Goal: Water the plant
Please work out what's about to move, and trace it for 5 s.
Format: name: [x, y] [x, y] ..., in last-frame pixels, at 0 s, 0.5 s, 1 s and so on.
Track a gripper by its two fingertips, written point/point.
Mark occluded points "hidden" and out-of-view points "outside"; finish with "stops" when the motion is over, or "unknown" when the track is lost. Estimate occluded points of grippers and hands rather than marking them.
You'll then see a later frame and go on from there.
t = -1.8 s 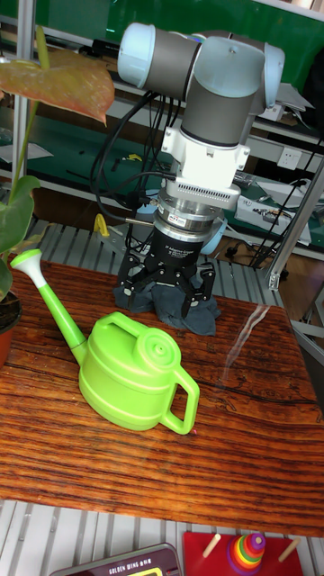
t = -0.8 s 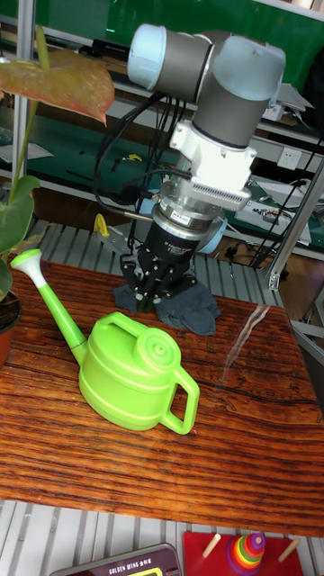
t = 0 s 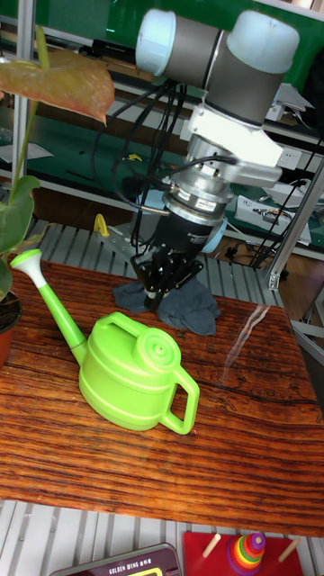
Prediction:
black two-finger gripper: [148, 308]/[153, 309] [148, 312]/[153, 310] [148, 314]/[151, 311] [147, 312]/[150, 309] [143, 313]/[146, 309] [138, 317]/[144, 310] [133, 323]/[142, 312] [128, 330]/[141, 314] [126, 335]/[140, 319] [128, 340]/[141, 324] [130, 340]/[138, 329]

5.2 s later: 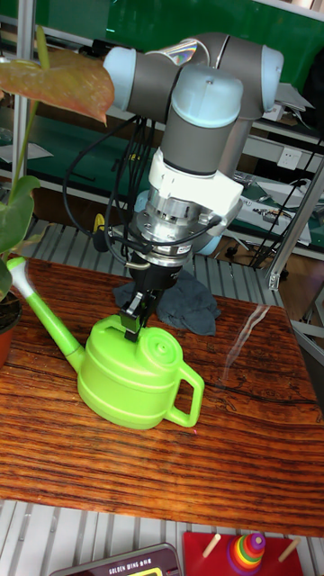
green watering can: [123, 365] [124, 364] [126, 362] [134, 360] [142, 359] [148, 362] [154, 364] [161, 367] [168, 370] [172, 371] [170, 368]
black two-finger gripper: [131, 340]/[137, 331] [132, 338]/[138, 330] [134, 336]/[139, 328] [141, 334]/[146, 326] [149, 334]/[155, 326] [158, 335]/[163, 327] [166, 337]/[171, 329] [175, 339]/[179, 331] [184, 341]/[187, 333] [188, 342]/[191, 334] [186, 340]/[189, 332]

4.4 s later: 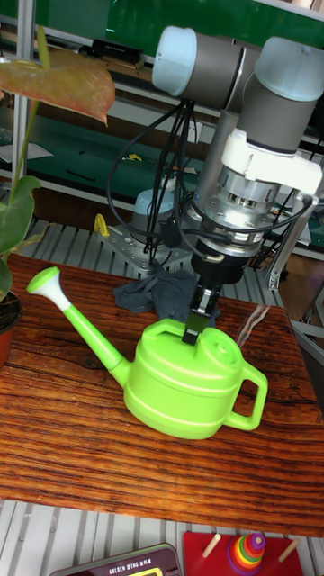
green watering can: [173, 372] [170, 369] [168, 366] [166, 364] [157, 358] [152, 354] [160, 352] [166, 350] [165, 344] [166, 342] [169, 341]
black two-finger gripper: [189, 343]/[192, 334] [187, 341]/[189, 332] [185, 339]/[187, 330] [183, 337]/[185, 329] [173, 331]/[175, 323] [166, 326]/[169, 318] [171, 324]/[174, 316] [175, 321]/[178, 313] [171, 315]/[174, 307] [171, 311]/[174, 304] [173, 309]/[176, 302]

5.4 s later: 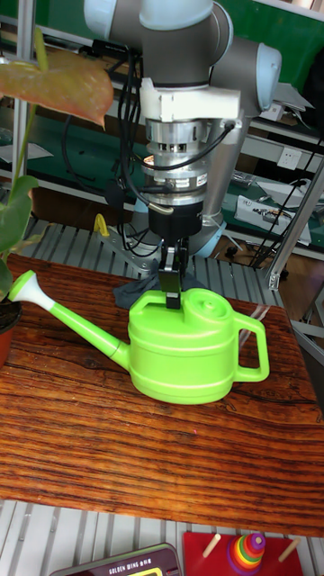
green watering can: [170, 340] [172, 339] [172, 338] [171, 337] [171, 336] [169, 334] [167, 332] [166, 330] [166, 328] [166, 326] [167, 324]
black two-finger gripper: [173, 308]/[176, 300] [174, 306]/[177, 298] [173, 304]/[176, 297] [172, 303]/[175, 295] [170, 301]/[173, 294] [168, 299]/[171, 292] [165, 297]/[168, 290] [163, 295]/[167, 288] [163, 292]/[166, 285] [163, 290]/[166, 283] [163, 288]/[166, 281]

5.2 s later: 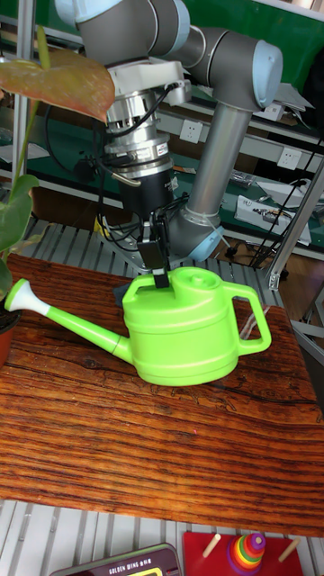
green watering can: [167, 323] [170, 320] [170, 320] [168, 320] [170, 321] [172, 322] [174, 322] [177, 321] [173, 317] [170, 314] [167, 310]
black two-finger gripper: [163, 287]/[166, 280] [165, 284]/[168, 278] [164, 284]/[167, 277] [163, 284]/[166, 277] [164, 283]/[167, 277] [165, 283]/[170, 277] [168, 283]/[172, 277] [170, 283]/[174, 276] [169, 280]/[172, 274] [167, 278]/[169, 272] [163, 274]/[165, 268]

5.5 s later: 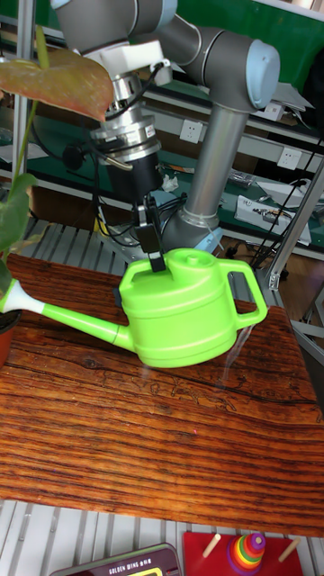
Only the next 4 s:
green watering can: [164, 306] [167, 305] [171, 304] [171, 302] [168, 299] [166, 296] [164, 294] stops
black two-finger gripper: [159, 270]/[161, 265] [160, 269]/[162, 263] [162, 267]/[164, 261] [161, 264]/[163, 259] [158, 261]/[160, 256] [155, 258]/[157, 253] [153, 256]/[155, 251] [151, 255]/[153, 250] [150, 257]/[152, 252]

